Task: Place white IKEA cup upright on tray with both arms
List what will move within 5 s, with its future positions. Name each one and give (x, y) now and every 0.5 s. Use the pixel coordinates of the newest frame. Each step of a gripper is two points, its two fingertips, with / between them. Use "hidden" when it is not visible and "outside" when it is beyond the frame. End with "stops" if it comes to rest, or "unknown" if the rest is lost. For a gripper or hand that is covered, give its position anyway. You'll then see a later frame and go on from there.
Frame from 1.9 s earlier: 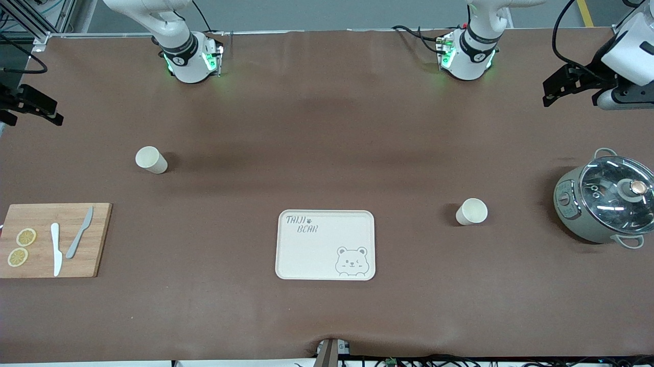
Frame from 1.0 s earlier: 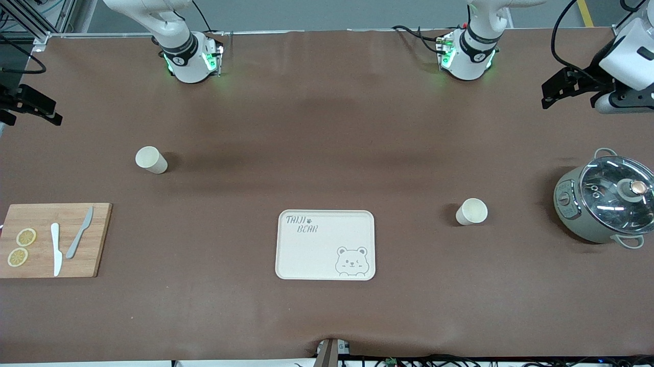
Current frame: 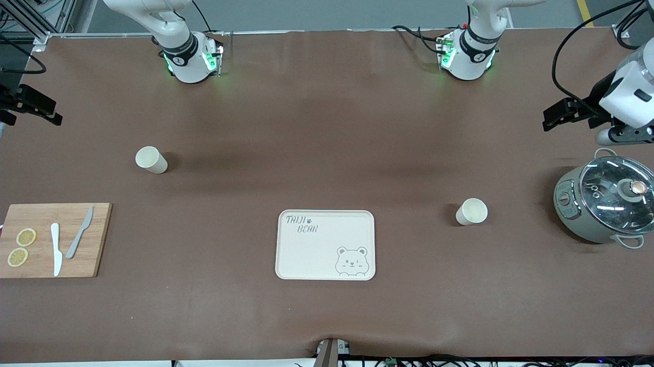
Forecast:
robot's left gripper: (546, 127)/(588, 125) (538, 142)/(578, 139) (537, 150)/(575, 147) (536, 153)/(573, 150) (530, 160)/(567, 157) (523, 172)/(558, 170) (508, 188)/(541, 186) (487, 201)/(516, 200) (479, 209)/(497, 208) (479, 210)/(486, 210) (479, 213)/(481, 213)

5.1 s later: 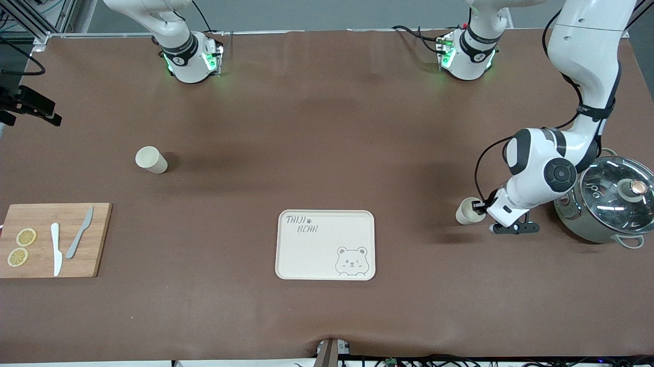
white cup: (471, 211) (450, 214) (420, 218) (393, 225) (368, 230) (360, 232) stops
robot's left gripper: (479, 213)/(481, 213) (459, 216)/(460, 216) (428, 218)/(430, 217) (400, 224)/(401, 224) (376, 229)/(377, 229) (368, 231)/(369, 231) (366, 233)/(372, 231) (358, 239)/(381, 230) (361, 243)/(387, 232) (385, 240)/(412, 227) (408, 232)/(438, 218)
robot's right gripper: (16, 122)/(58, 122) (18, 124)/(60, 124) (22, 127)/(63, 127) (38, 141)/(77, 141) (61, 152)/(97, 153) (83, 163)/(116, 164) (109, 161)/(137, 162) (105, 157)/(132, 157) (115, 161)/(133, 161) (124, 159)/(141, 159) (134, 157)/(140, 157)

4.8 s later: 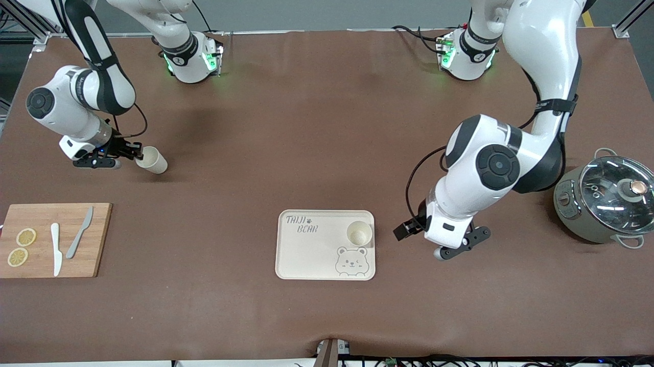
white cup: (151, 160) (150, 159) (170, 166) (191, 172) (237, 185) (254, 211) (271, 226) (280, 228) (285, 229) (289, 229) (292, 229)
robot's left gripper: (400, 236)/(428, 222) (429, 224)/(461, 212) (462, 209)/(496, 196) (488, 189)/(524, 177) (517, 166)/(555, 159) (521, 150)/(561, 145) (529, 152)/(569, 148) (542, 147)/(584, 142) (541, 141)/(584, 137) (542, 130)/(586, 125) (544, 126)/(588, 122)
robot's right gripper: (132, 157)/(141, 157) (137, 157)/(138, 157) (149, 156)/(149, 156) (179, 170)/(179, 170) (228, 184)/(229, 184) (238, 211)/(239, 211) (265, 220)/(266, 220) (276, 222)/(277, 223) (282, 222)/(282, 223) (275, 220)/(289, 229) (272, 212)/(295, 227)

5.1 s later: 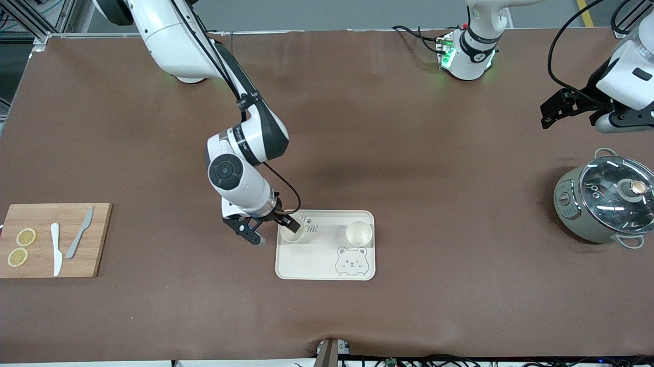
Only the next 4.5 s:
robot's left gripper: (544, 126)/(589, 123) (549, 124)/(595, 122) (556, 123)/(601, 121) (553, 118)/(599, 115) (549, 114)/(595, 113) stops
robot's right gripper: (271, 212)/(293, 228) (244, 202)/(268, 221) (161, 164)/(187, 184) (95, 144)/(128, 157) (19, 142)/(58, 138) (24, 122)/(66, 117) (30, 124)/(72, 118) (25, 130)/(68, 124) (20, 136)/(65, 130) (17, 136)/(61, 131)

